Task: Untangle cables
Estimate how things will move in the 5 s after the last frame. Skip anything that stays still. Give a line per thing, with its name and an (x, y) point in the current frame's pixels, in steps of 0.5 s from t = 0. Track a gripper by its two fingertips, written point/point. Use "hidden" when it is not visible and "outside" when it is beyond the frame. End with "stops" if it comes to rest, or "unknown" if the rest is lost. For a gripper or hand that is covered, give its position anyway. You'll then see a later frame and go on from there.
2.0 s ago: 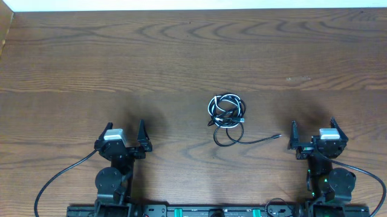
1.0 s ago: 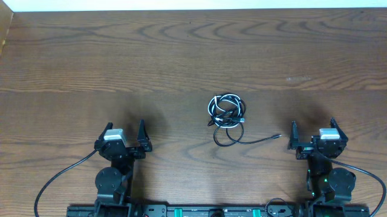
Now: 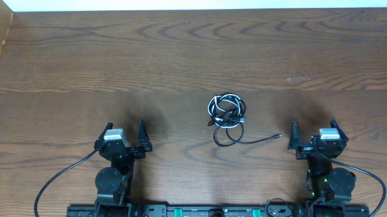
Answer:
thin black cable: (236, 128) (236, 128) (236, 128) (236, 128) (236, 128) (236, 128) (236, 128) (236, 128) (235, 127) (235, 126) (231, 120)
robot's left gripper: (112, 124)/(141, 121) (112, 124)/(141, 121) (112, 124)/(141, 121) (113, 125)/(142, 121) (122, 122)/(150, 120) (135, 116)/(162, 118) (140, 112)/(166, 107) (187, 108)/(212, 123) (206, 95)/(228, 115) (221, 107)/(232, 117) (205, 86)/(206, 87)

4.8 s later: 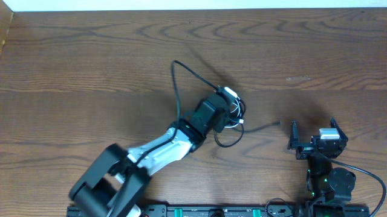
white cable: (226, 111) (221, 105) (216, 100) stops
thin black cable: (235, 125) (225, 113) (216, 103) (215, 105) (211, 105) (210, 105) (210, 105) (210, 105) (209, 106) stops
black USB cable: (228, 111) (222, 105) (218, 100) (218, 101) stops
robot's left gripper: (221, 104)/(221, 104) (192, 84)/(193, 84) (208, 85)/(209, 86) (207, 89)/(207, 89) (201, 83)/(202, 84) (201, 85)/(202, 85) (201, 86)/(202, 87) (199, 87)/(200, 87) (197, 87)/(198, 87) (195, 89)/(196, 90) (195, 91)/(196, 91)
robot's right gripper: (292, 121)/(328, 119) (292, 121)/(328, 119) (292, 121)/(328, 119) (292, 121)/(328, 119) (292, 121)/(328, 119) (290, 118)/(324, 115) (274, 127)/(295, 122) (271, 112)/(292, 116) (248, 101)/(269, 103) (230, 88)/(249, 87) (219, 96)/(232, 95)

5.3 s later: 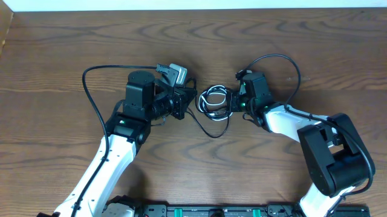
white cable: (216, 102) (252, 95) (247, 98) (240, 101) (226, 104) (218, 107) (213, 107) (210, 102) (213, 97) (210, 100) (192, 103)
thin black cable: (208, 108) (203, 102) (199, 110) (196, 116) (195, 119) (195, 121) (192, 121) (189, 118) (187, 112) (181, 112) (176, 113)
black USB cable: (215, 103) (254, 96) (249, 99) (242, 101) (229, 105) (222, 108) (218, 108) (215, 106) (216, 104) (213, 106) (197, 107)
robot's left gripper: (195, 91)/(195, 91) (154, 87)/(155, 87) (130, 93)/(131, 93) (156, 88)/(178, 89) (183, 95)/(200, 100) (194, 99)/(206, 104) (199, 97)/(200, 98) (177, 87)/(178, 87) (160, 85)/(161, 85) (147, 96)/(148, 95) (144, 100)/(145, 99)
robot's right gripper: (228, 97)/(228, 97) (267, 91)/(267, 91) (272, 88)/(272, 88) (250, 94)/(250, 94) (236, 92)/(236, 92) (227, 95)/(227, 95) (224, 98)/(224, 98) (240, 102)/(240, 102) (259, 104)/(259, 104) (262, 103)/(262, 103) (261, 102)/(262, 102)

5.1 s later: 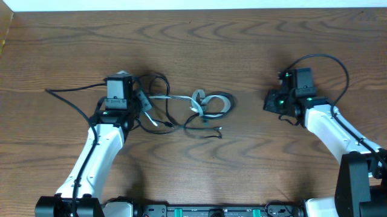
white cable: (188, 104) (182, 104) (182, 104) (182, 104) (182, 104) (182, 104) (182, 103) (181, 101) (188, 103) (190, 102) (205, 100)
thin black cable: (175, 113) (172, 115) (172, 115) (172, 115) (172, 115) (172, 115) (172, 116) (172, 117) (176, 121) (178, 123) (188, 122)
black USB cable: (193, 107) (189, 107) (189, 107) (189, 107) (189, 107) (189, 107) (188, 105) (187, 103) (192, 104) (194, 102) (209, 100)
robot's left gripper: (139, 100)/(140, 99) (134, 99)/(135, 98) (134, 99)/(135, 98) (134, 99)/(135, 99) (134, 99)/(135, 99) (134, 100)/(135, 99) (127, 100)/(128, 99) (150, 91)/(151, 91) (165, 93)/(165, 92) (179, 88)/(179, 88) (188, 93)/(188, 92)
robot's right gripper: (266, 101)/(267, 101) (270, 97)/(272, 97) (269, 95)/(272, 96) (269, 95)/(273, 96) (267, 93)/(274, 95) (264, 92)/(274, 96) (273, 93)/(273, 93) (254, 92)/(263, 95) (206, 102)/(217, 100) (195, 107)/(205, 105) (199, 102)/(199, 102)

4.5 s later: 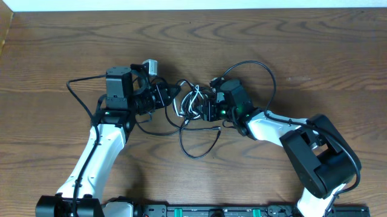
white cable: (190, 102) (205, 100) (220, 98) (227, 97) (223, 98) (221, 101) (219, 104) (217, 108) (215, 110) (213, 109) (212, 107)
thin black cable: (178, 123) (188, 122) (198, 121) (203, 121) (200, 121) (198, 123) (198, 125) (198, 127) (198, 128) (198, 128) (204, 127)
black USB cable: (194, 102) (209, 100) (223, 98) (231, 97) (231, 99) (228, 102) (225, 105) (222, 108) stops
robot's left gripper: (179, 88)/(179, 88) (188, 93)/(188, 92) (178, 93)/(184, 91) (172, 97)/(186, 91) (196, 96)/(211, 98) (198, 98)/(217, 95) (199, 98)/(200, 98) (216, 98)/(216, 98) (215, 98)/(216, 98) (211, 96)/(211, 96) (198, 98)/(198, 98)
robot's right gripper: (195, 107)/(205, 105) (199, 102)/(199, 102) (232, 108)/(232, 108) (237, 99)/(237, 99) (232, 98)/(232, 98) (225, 101)/(225, 101) (248, 88)/(248, 88) (237, 106)/(247, 107) (226, 115)/(237, 116) (213, 110)/(225, 109) (221, 114)/(221, 114)

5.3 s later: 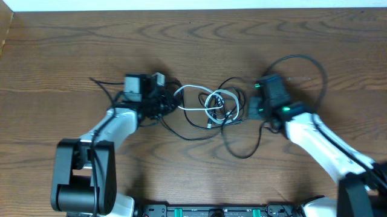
white cable: (212, 104) (212, 96) (214, 97) (223, 96) (226, 98) (223, 98) (221, 98) (223, 92) (224, 91) (232, 94) (246, 100)
black USB cable: (224, 103) (236, 101) (234, 104) (234, 104) (232, 104) (229, 104) (227, 104) (226, 99) (220, 99) (222, 99) (233, 100)
robot's left gripper: (179, 103)/(180, 102) (166, 83)/(166, 82) (184, 89)/(185, 89) (191, 93)/(198, 94) (180, 97)/(194, 95) (177, 99)/(195, 97) stops
robot's right gripper: (253, 106)/(253, 106) (283, 100)/(283, 100) (269, 98)/(278, 102) (259, 96)/(272, 102) (243, 95)/(256, 99) (227, 99)/(239, 105) (224, 98)/(232, 102) (232, 91)/(232, 91) (243, 88)/(243, 88) (268, 94)/(268, 94) (333, 93)/(334, 94)

